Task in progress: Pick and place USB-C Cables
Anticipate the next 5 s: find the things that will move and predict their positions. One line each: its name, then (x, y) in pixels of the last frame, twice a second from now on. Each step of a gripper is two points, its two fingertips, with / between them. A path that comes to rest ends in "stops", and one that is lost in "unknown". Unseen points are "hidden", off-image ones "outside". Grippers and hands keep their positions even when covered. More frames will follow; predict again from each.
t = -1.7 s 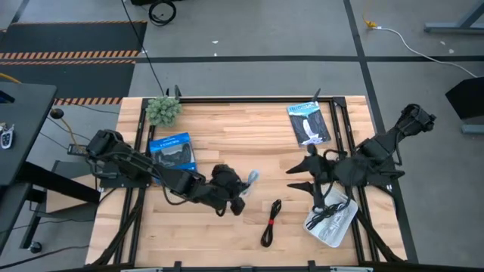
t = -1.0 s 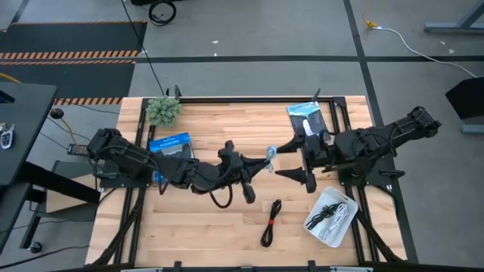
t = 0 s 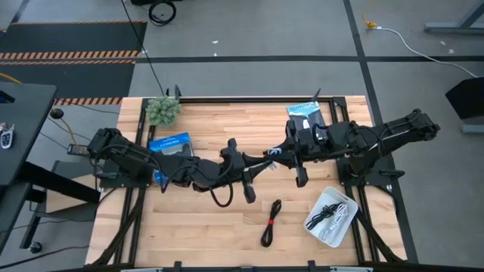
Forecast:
light blue coiled cable: (273, 156) (290, 175) (311, 194) hidden hidden hidden hidden hidden (323, 226) stops
robot's left gripper: (269, 159)/(270, 162) (262, 164)/(267, 174) (261, 165)/(265, 173) (260, 165)/(264, 173) (260, 164)/(264, 172) (260, 165)/(264, 173) (260, 166)/(263, 174) (258, 196)/(262, 203) (262, 207)/(267, 212) (267, 199)/(277, 206) (270, 198)/(279, 205)
robot's right gripper: (264, 157)/(264, 154) (279, 173)/(278, 172) (310, 204)/(309, 202) (321, 211)/(320, 210) (330, 230)/(329, 229) (321, 228)/(319, 226) (324, 231)/(317, 223) (321, 221)/(314, 210) (308, 197)/(305, 184) stops

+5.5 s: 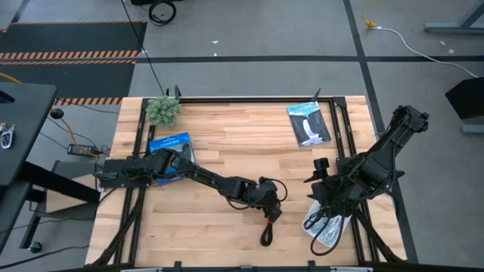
black cable with red tie: (271, 223) (270, 217) (280, 193) (293, 166) (296, 159) (307, 165) (317, 180) (323, 197) (327, 214) (327, 223) hidden
robot's left gripper: (272, 201)/(275, 205) (276, 202)/(277, 203) (285, 167)/(286, 168) (295, 146)/(296, 147) (296, 145)/(296, 146) (289, 137)/(292, 145) (282, 136)/(285, 144) (282, 138)/(285, 147) stops
robot's right gripper: (308, 196)/(305, 183) (307, 196)/(305, 183) (306, 181)/(305, 167) (297, 171)/(296, 156) (292, 164)/(291, 157) (298, 161)/(297, 157) (316, 184)/(314, 180) (325, 203)/(323, 200) (333, 211)/(330, 209) (333, 220)/(329, 217) (327, 224)/(322, 220)

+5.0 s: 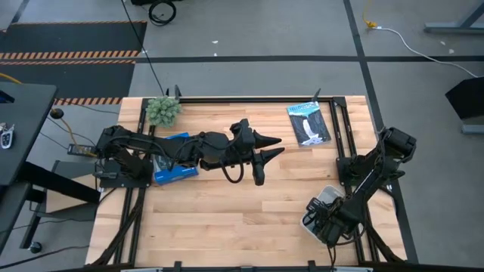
robot's left gripper: (281, 140)/(284, 148) (281, 140)/(284, 148) (274, 143)/(277, 151) (257, 151)/(260, 159) (234, 144)/(236, 149) (203, 135)/(203, 136) (180, 128)/(180, 128) (169, 127)/(170, 127) (175, 132)/(175, 132) (180, 137)/(180, 137) (185, 142)/(185, 142)
robot's right gripper: (327, 224)/(322, 220) (335, 225)/(325, 216) (324, 209)/(318, 198) (319, 180)/(318, 176) (316, 170)/(316, 170) (322, 156)/(322, 155) (322, 147)/(322, 147) (318, 143)/(318, 143) (313, 139)/(313, 139) (308, 138)/(308, 138) (303, 141)/(303, 141)

